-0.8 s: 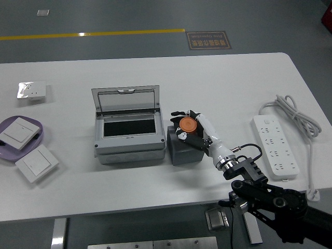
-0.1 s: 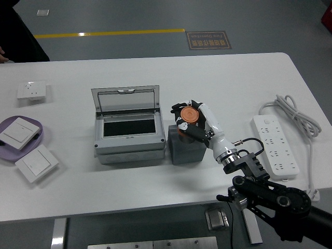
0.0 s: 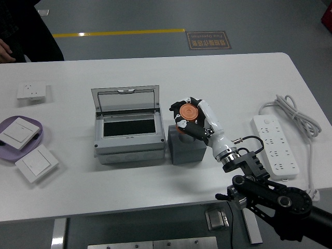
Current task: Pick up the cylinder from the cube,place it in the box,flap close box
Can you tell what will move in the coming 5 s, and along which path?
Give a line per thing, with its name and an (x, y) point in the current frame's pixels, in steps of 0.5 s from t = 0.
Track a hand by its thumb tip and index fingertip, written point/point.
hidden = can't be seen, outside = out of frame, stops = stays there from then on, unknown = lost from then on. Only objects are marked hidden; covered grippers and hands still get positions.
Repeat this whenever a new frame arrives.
orange cylinder: (188, 118) (155, 106) (132, 119) (129, 122) (136, 122) (138, 125) hidden (135, 125) stops
transparent box lid: (126, 100) (126, 100) (126, 100) (126, 100) (126, 100) (126, 100) (126, 100) (126, 100) (126, 101) (127, 106) (128, 115)
white and black robot hand: (176, 113)/(171, 107) (137, 104)/(131, 98) (113, 122)/(109, 111) (113, 130)/(108, 118) (123, 131)/(117, 120) (119, 135)/(116, 107) (109, 130)/(112, 89) (112, 107)/(119, 68) (125, 100)/(131, 69) (129, 117)/(132, 88) (130, 128)/(133, 102)
human hand on the left: outside (35, 56)/(34, 62) (59, 52)/(59, 58) (80, 50)/(81, 56) (84, 53)/(83, 58) (82, 50)/(82, 56) (84, 67)/(84, 74) (100, 85)/(91, 103) (109, 89)/(95, 115) (110, 92)/(95, 116) (109, 95)/(92, 116)
human hand on the right: (11, 52)/(15, 60) outside outside outside outside outside (188, 25)/(182, 32) (162, 63)/(170, 81) (146, 88)/(163, 111) (147, 91)/(164, 108) (149, 95)/(167, 108)

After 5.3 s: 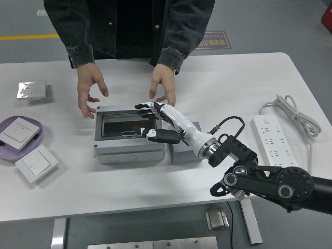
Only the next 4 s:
white and black robot hand: (132, 128)/(135, 106) (168, 92)/(169, 76) (199, 78)/(205, 61) (211, 83)/(220, 63) (217, 87)/(225, 70) (226, 83)/(226, 74) (244, 70)/(231, 74) (255, 66)/(235, 71) (262, 63)/(242, 68)
human hand on the left: (106, 95)/(87, 116) (51, 22)/(43, 41) outside outside outside outside outside outside outside
human hand on the right: (151, 98)/(171, 109) (86, 50)/(91, 57) outside outside outside outside outside outside outside

